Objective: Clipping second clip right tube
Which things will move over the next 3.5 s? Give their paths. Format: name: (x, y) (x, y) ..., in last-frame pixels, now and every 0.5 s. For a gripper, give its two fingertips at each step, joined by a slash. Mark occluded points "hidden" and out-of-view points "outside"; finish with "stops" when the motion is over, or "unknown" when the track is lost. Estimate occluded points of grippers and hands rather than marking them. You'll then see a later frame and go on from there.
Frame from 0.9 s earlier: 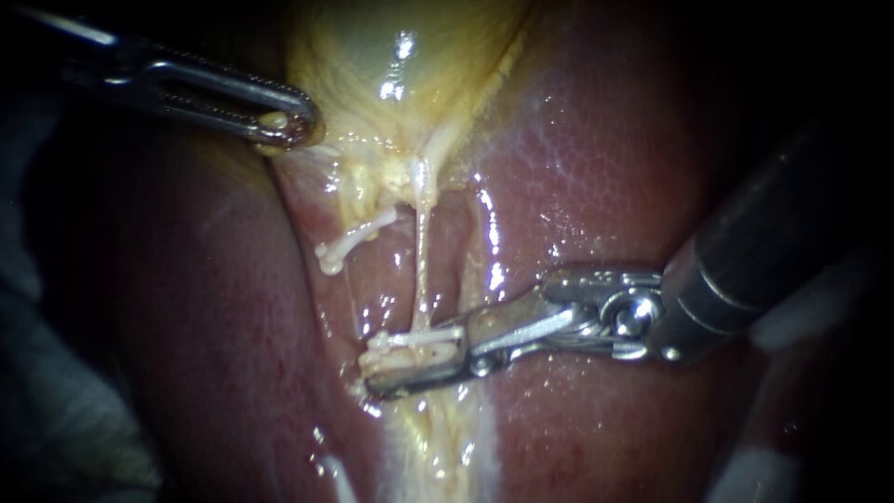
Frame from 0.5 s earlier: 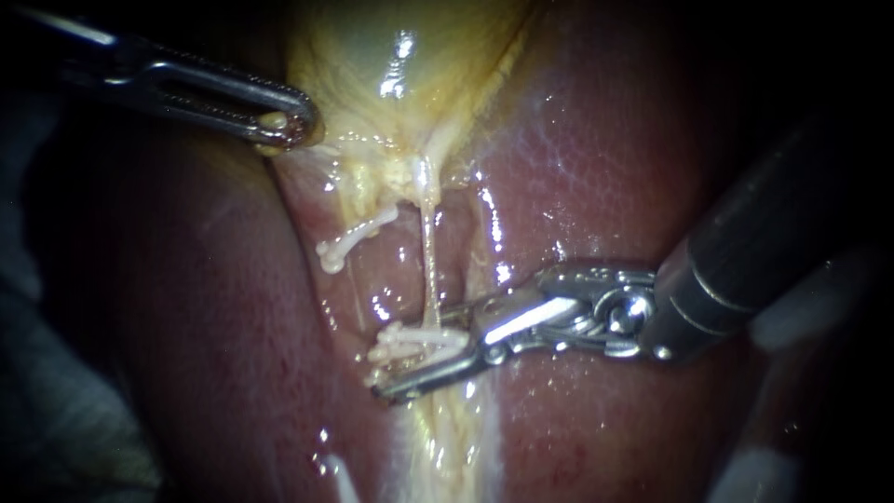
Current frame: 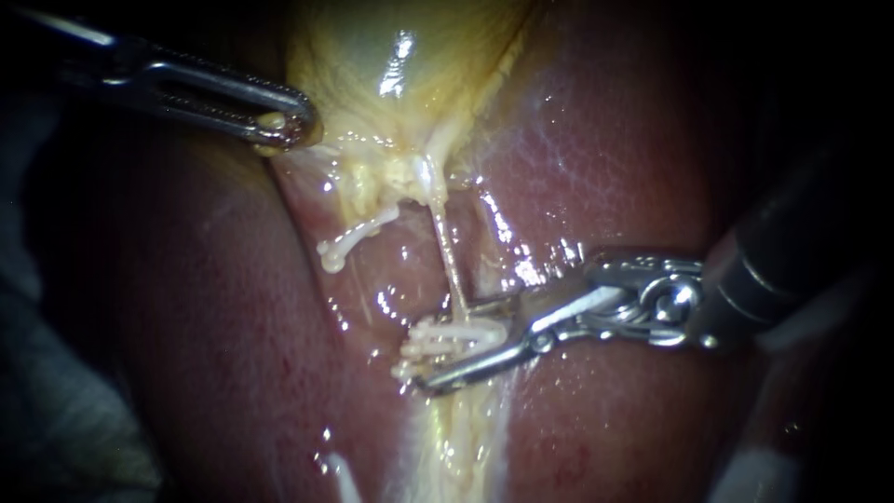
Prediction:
white surgical clip: (462, 345) (493, 328) (510, 305) (499, 286) (466, 293) (434, 316) (423, 324) (418, 335)
thin pale tissue tube: (453, 285) (444, 287) (440, 288) (438, 288) (437, 288) (439, 288) (427, 288) (426, 291)
right gripper: (418, 388)/(415, 331) (448, 370)/(447, 311) (465, 343)/(463, 287) (455, 317)/(454, 273) (421, 321)/(423, 283) (387, 349)/(390, 307) (376, 356)/(374, 313) (367, 362)/(367, 337)

